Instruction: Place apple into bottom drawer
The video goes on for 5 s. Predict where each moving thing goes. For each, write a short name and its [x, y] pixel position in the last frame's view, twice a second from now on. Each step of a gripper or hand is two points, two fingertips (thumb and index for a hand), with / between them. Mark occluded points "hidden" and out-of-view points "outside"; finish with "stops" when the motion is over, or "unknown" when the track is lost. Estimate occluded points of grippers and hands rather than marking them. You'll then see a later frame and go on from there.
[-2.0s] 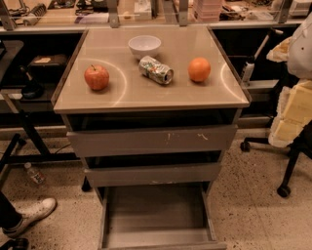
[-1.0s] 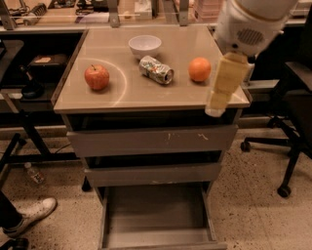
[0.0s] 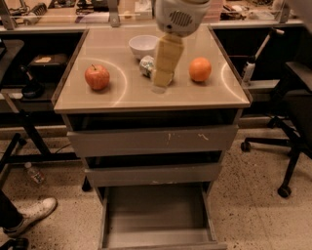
robot gripper: [158, 91]/[160, 29] [131, 82]/[133, 30] [118, 77]/[119, 30] [112, 77]/[113, 33] [101, 77]/[102, 37] [98, 78]/[100, 38] [90, 84]/[91, 44] [85, 88]/[86, 49] [84, 91]/[86, 52] [87, 95]/[89, 58] [88, 93]/[91, 66]

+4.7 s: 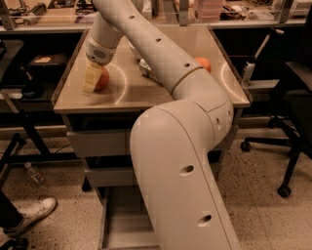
red apple: [97, 77] [96, 79] [99, 75] [103, 69] [107, 63] [115, 71] [122, 79] [131, 90] [149, 123] [160, 150] [159, 174]
robot gripper: [87, 95]/[90, 59] [89, 92]/[92, 69] [91, 87]/[95, 69] [94, 81]/[98, 64] [97, 76]/[101, 58] [103, 84]/[108, 65] [109, 92]/[114, 73] [116, 103]/[121, 83] [132, 136]/[136, 115] [143, 162]/[147, 143] [143, 184]/[147, 168]

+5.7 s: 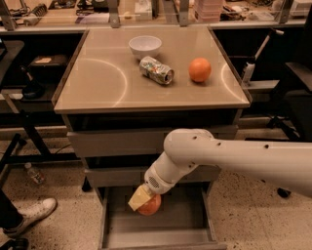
red apple: [149, 203] [146, 206] [148, 209] [150, 213] [152, 215] [151, 216] [151, 219] [148, 224] [148, 226] [149, 226] [151, 228]
robot gripper: [134, 210]/[138, 199] [133, 213]/[137, 202] [135, 214]/[139, 206] [138, 216]/[142, 210] [139, 218]/[143, 212] [140, 217]/[143, 214] [140, 218]/[143, 219] [138, 223]/[142, 225] [139, 224]/[142, 227] [140, 223]/[143, 228] [141, 225]/[144, 230]
human hand: outside [3, 184]/[11, 171] [7, 186]/[18, 174] [11, 188]/[24, 177] outside [3, 194]/[11, 181] [4, 197]/[15, 184] outside outside [0, 174]/[4, 163] [2, 179]/[10, 166]

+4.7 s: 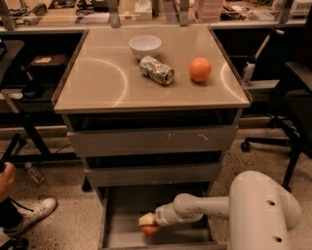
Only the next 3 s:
red apple: [150, 227] [151, 229] [152, 232] [152, 234] [152, 235] stops
robot gripper: [140, 224]/[143, 229] [141, 225]/[144, 232] [142, 228]/[145, 235] [142, 230]/[145, 237] [142, 231]/[145, 238] [140, 231]/[144, 239] [135, 229]/[139, 243]
human hand: [0, 175]/[6, 164] [2, 179]/[10, 166] [2, 180]/[11, 168] outside outside outside outside

